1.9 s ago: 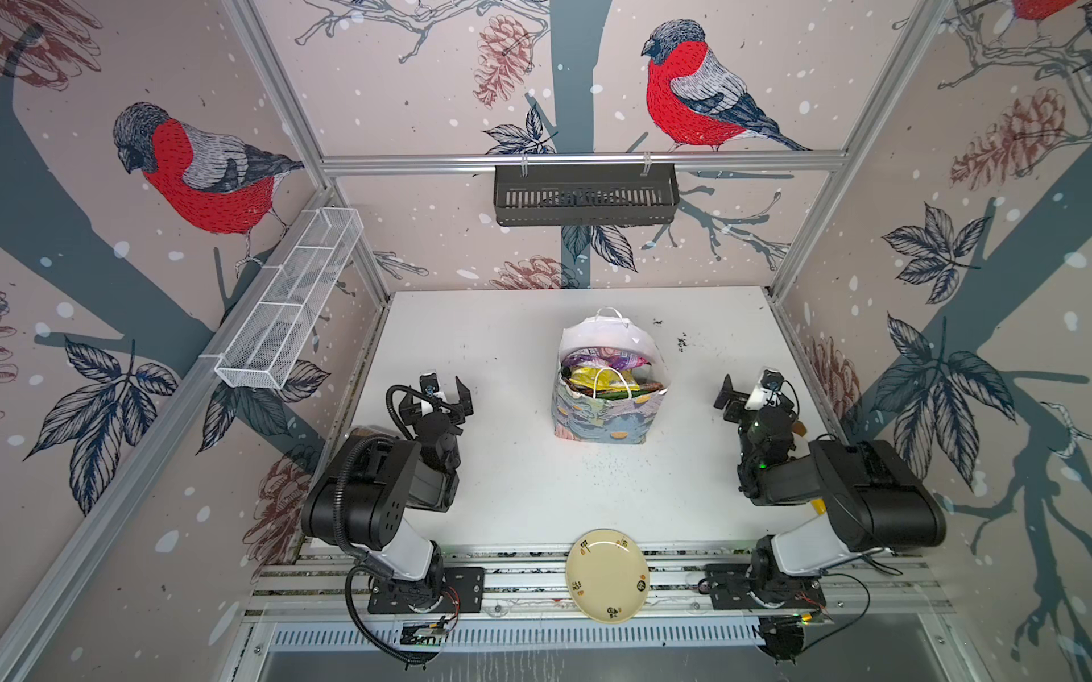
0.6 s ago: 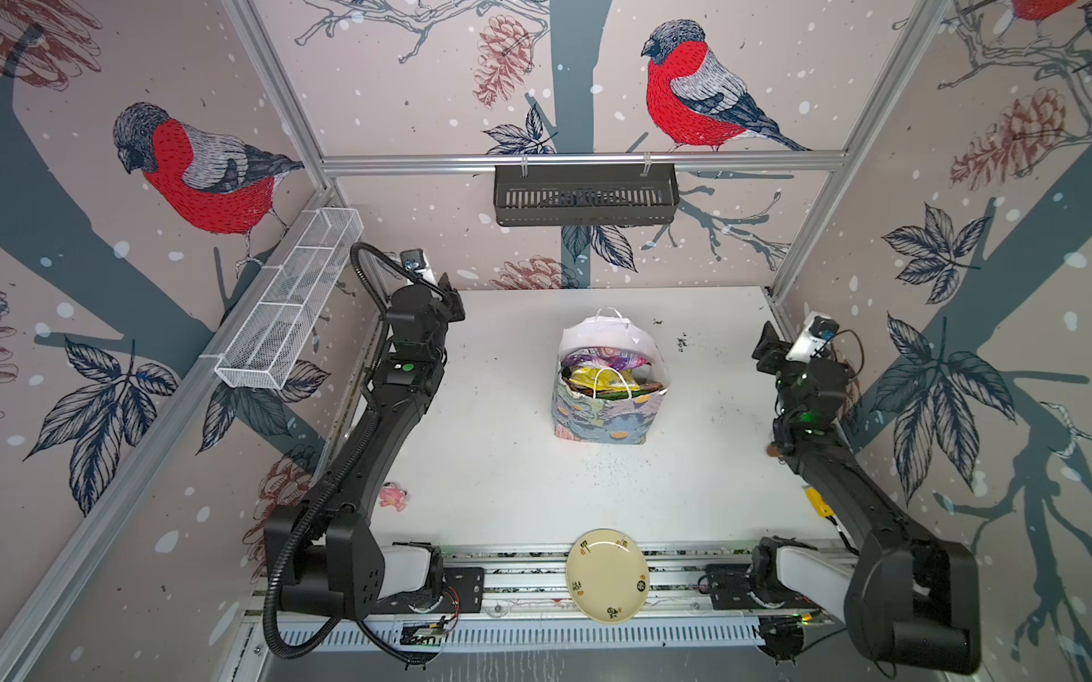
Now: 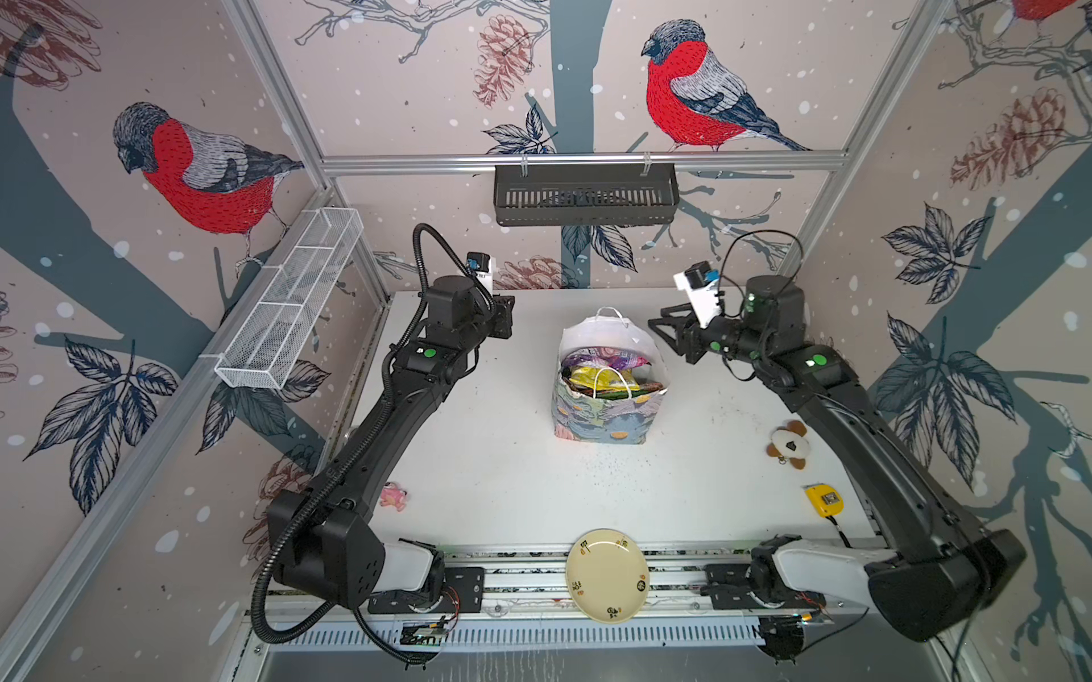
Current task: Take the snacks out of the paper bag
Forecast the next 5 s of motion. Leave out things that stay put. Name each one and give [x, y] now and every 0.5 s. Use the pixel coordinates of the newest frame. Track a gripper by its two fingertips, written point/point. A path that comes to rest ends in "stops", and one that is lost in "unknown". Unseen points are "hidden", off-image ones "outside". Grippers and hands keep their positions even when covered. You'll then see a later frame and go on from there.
purple snack packet: [606, 361] [606, 361] [606, 361] [606, 361] [604, 359] [603, 340] [650, 297] [734, 261] hidden [725, 393] [718, 395]
robot's left gripper: [500, 297]/[513, 299] [508, 303]/[519, 304] [509, 305]/[520, 306] [510, 304]/[521, 305] [511, 304]/[522, 305] [513, 301]/[524, 302] [521, 294]/[533, 296] [553, 291]/[570, 300] [568, 302]/[581, 313] [574, 315]/[585, 326] [580, 318]/[589, 329]
robot's right gripper: [649, 323]/[660, 314] [591, 366]/[600, 352] [584, 359]/[594, 346] [583, 364]/[590, 354] [587, 358]/[587, 358] [597, 333]/[597, 333] [663, 276]/[663, 275] [744, 282]/[745, 282] [742, 360]/[742, 360] [715, 364]/[716, 364] [699, 359]/[714, 361]

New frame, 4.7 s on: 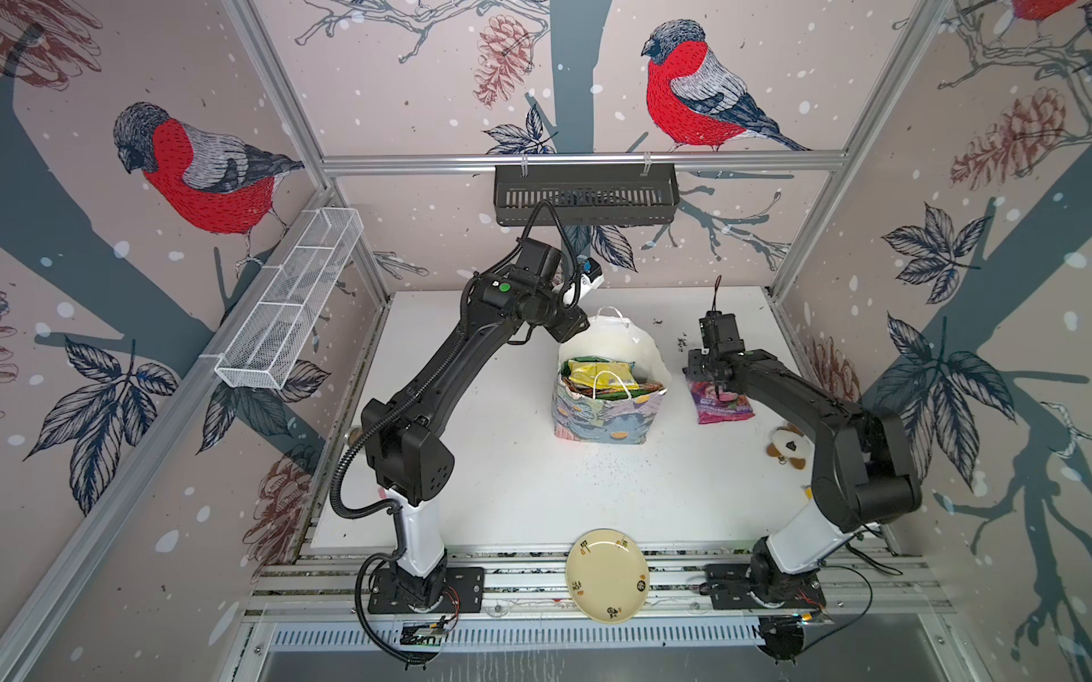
colorful paper bag: [607, 385] [607, 385] [607, 385] [606, 383] [601, 375] [599, 370] stops
green and yellow snack packet: [607, 389] [607, 389] [607, 389] [606, 386] [602, 378] [601, 373] [599, 372] stops
robot's left gripper: [577, 314]/[588, 326] [582, 321]/[589, 330] [585, 330]/[585, 330] [575, 331]/[576, 331] [569, 338]/[570, 338] [566, 342]/[567, 342] [568, 339]/[569, 339] [576, 324]/[577, 324] [572, 316]/[579, 321] [569, 310]/[575, 314] [568, 309]/[574, 313]
robot's right gripper: [698, 364]/[712, 365] [694, 380]/[708, 383] [665, 438]/[676, 441] [643, 454]/[652, 458] [639, 423]/[646, 426] [635, 390]/[642, 393] [630, 369]/[637, 371] [665, 341]/[676, 344] [653, 316]/[666, 315] [620, 340]/[632, 333] [606, 365]/[617, 352]

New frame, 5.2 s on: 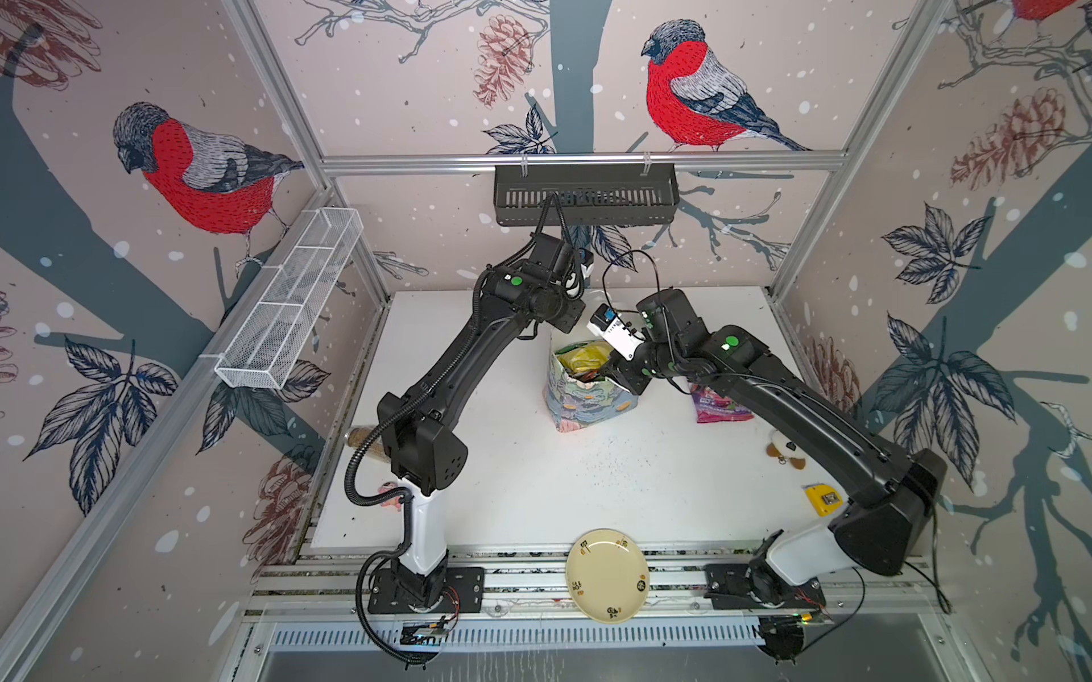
yellow snack packet: [589, 358] [587, 360] [585, 361] [585, 361] [585, 358] [587, 342] [602, 305] [649, 273] [720, 283] [695, 337] [667, 357]
robot's left gripper: [567, 309]/[574, 313] [565, 308]/[574, 313] [556, 307]/[565, 310] [553, 305]/[562, 308] [546, 301]/[554, 304] [541, 297]/[548, 300] [535, 292]/[544, 295] stops
robot's right gripper: [600, 372]/[611, 358] [588, 376]/[598, 359] [581, 378]/[589, 361] [583, 374]/[587, 364] [584, 358]/[584, 357] [589, 332]/[589, 332] [604, 304]/[605, 304] [682, 251]/[682, 250] [753, 262]/[754, 262] [704, 332]/[705, 332] [676, 339]/[676, 339]

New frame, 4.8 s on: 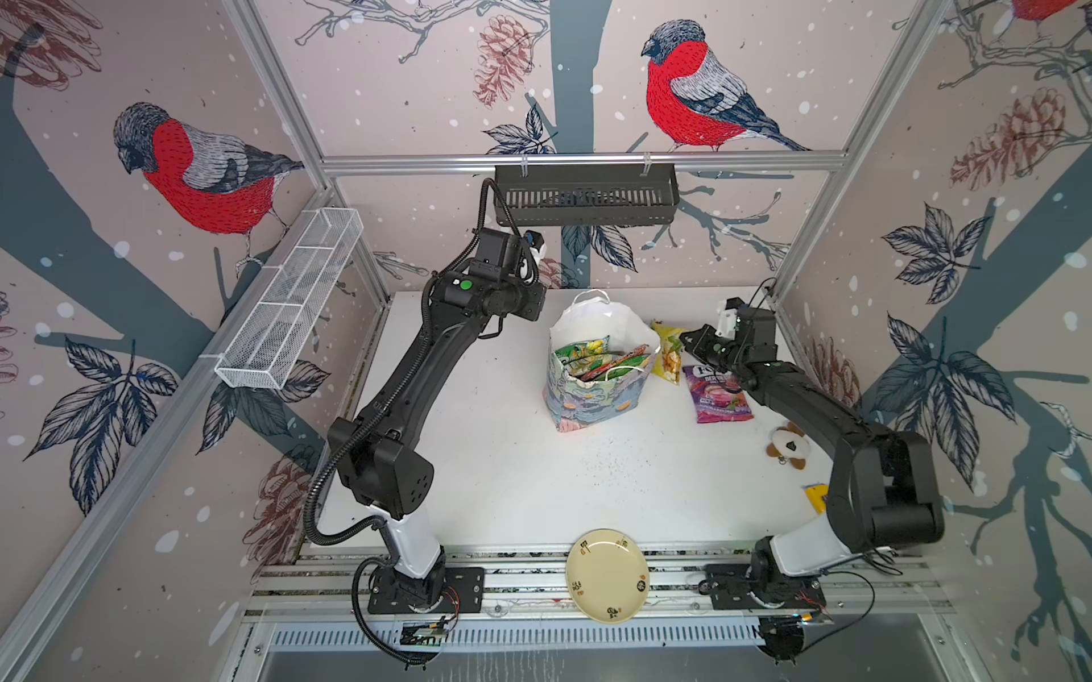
yellow snack packet: [669, 351] [664, 367] [664, 375] [664, 375] [664, 375] [662, 375] [658, 373] [654, 369] hidden hidden hidden
robot's left gripper: [532, 294]/[542, 297] [530, 293]/[541, 297] [531, 294]/[540, 297] [543, 300]/[554, 304] [560, 305]/[573, 311] [573, 309]/[579, 313] [575, 312]/[576, 313] [559, 313]/[560, 314] [559, 325]/[560, 325] [569, 331]/[570, 332] [576, 322]/[577, 323]
robot's right gripper: [681, 336]/[681, 337] [679, 353]/[679, 353] [684, 365]/[694, 371] [691, 328]/[704, 333] [679, 366]/[692, 371] [652, 396]/[665, 400] [642, 405]/[655, 410] [637, 414]/[650, 419] [623, 396]/[635, 400] [606, 372]/[617, 376] [669, 323]/[683, 328]

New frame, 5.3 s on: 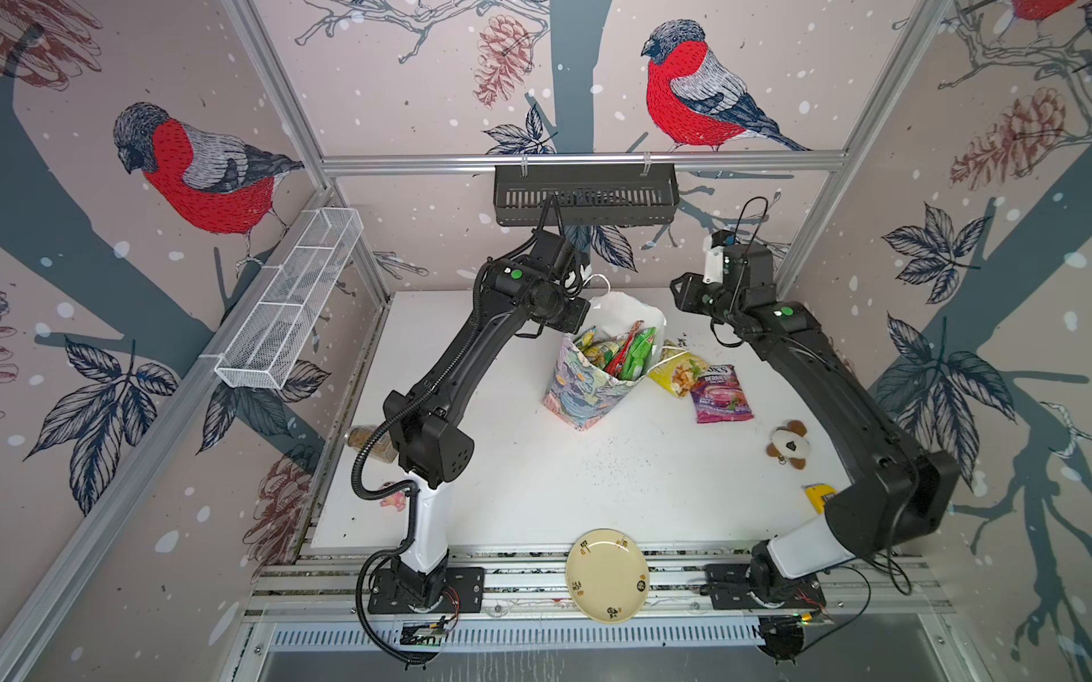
colorful paper bag: [602, 361] [609, 365] [616, 371] [621, 375] [623, 377] [623, 377] [623, 377] [629, 377] [634, 372] [629, 365] [613, 370]
green and yellow snack packet: [606, 353] [614, 358] [624, 363] [632, 367] [633, 368] [633, 368] [633, 368] [634, 365] [632, 355] [625, 348] [614, 357]
robot's left gripper: [579, 321]/[580, 321] [594, 325]/[595, 325] [595, 329]/[596, 330] [601, 333]/[602, 333] [605, 334]/[606, 335] [605, 333]/[606, 333] [606, 331]/[607, 332] [605, 330]/[606, 330] [597, 318]/[598, 318] [585, 311]/[586, 312] [577, 325]/[578, 325]
robot's right gripper: [671, 284]/[687, 287] [626, 330]/[638, 332] [645, 366]/[659, 368] [665, 353]/[677, 356] [660, 351]/[671, 355] [657, 356]/[667, 359] [657, 360]/[664, 362] [656, 354]/[656, 354] [661, 338]/[662, 338] [653, 329]/[653, 330] [639, 343]/[639, 343]

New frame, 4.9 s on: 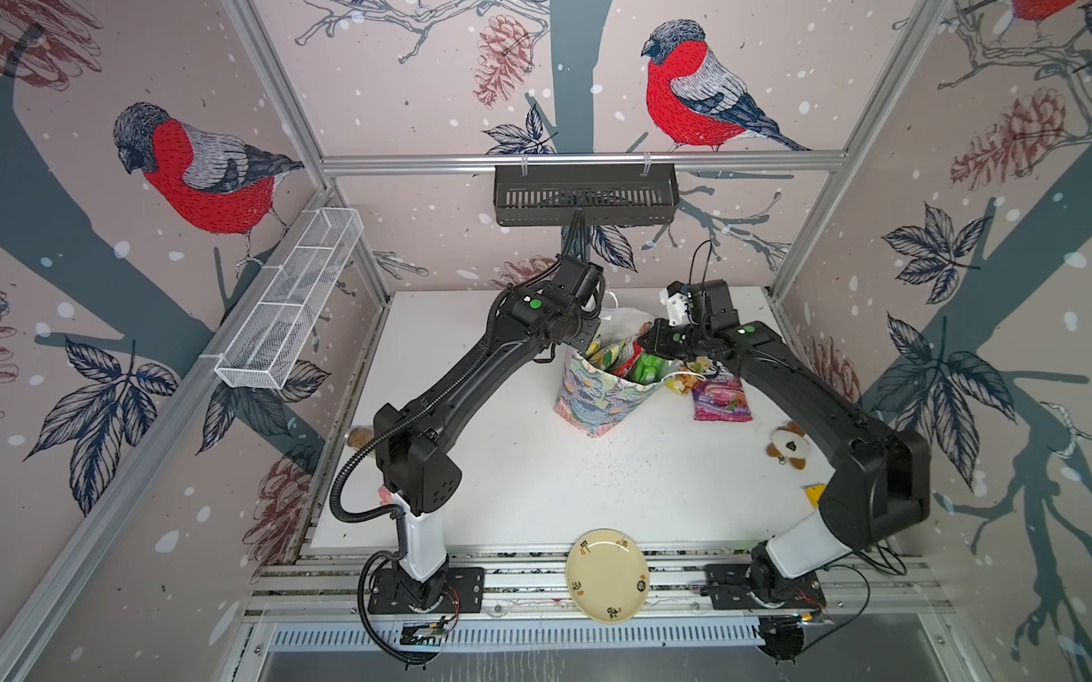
colorful paper bag: [613, 370] [613, 370] [613, 370] [614, 370] [616, 370] [616, 369] [612, 366] [596, 360] [579, 353] [563, 351] [563, 351]
green and yellow snack packet: [614, 356] [615, 357] [616, 358] [618, 360] [619, 357] [622, 353] [629, 340] [644, 311] [677, 292] [674, 350] [628, 375]
robot's left gripper: [577, 324]/[578, 325] [589, 321]/[590, 322] [593, 320]/[594, 320] [593, 320]/[594, 320] [594, 319]/[595, 319] [591, 318]/[592, 318] [581, 314]/[582, 315] [561, 307]/[562, 307] [536, 308]/[537, 308] [521, 307]/[522, 307] [523, 306]/[524, 306]
robot's right gripper: [639, 341]/[639, 342] [639, 317]/[651, 319] [613, 355]/[622, 357] [616, 360]/[634, 365] [622, 353]/[630, 356] [630, 342]/[630, 342] [645, 322]/[645, 322] [652, 285]/[653, 285] [713, 253]/[713, 253] [683, 332]/[683, 332] [637, 360]/[637, 360]

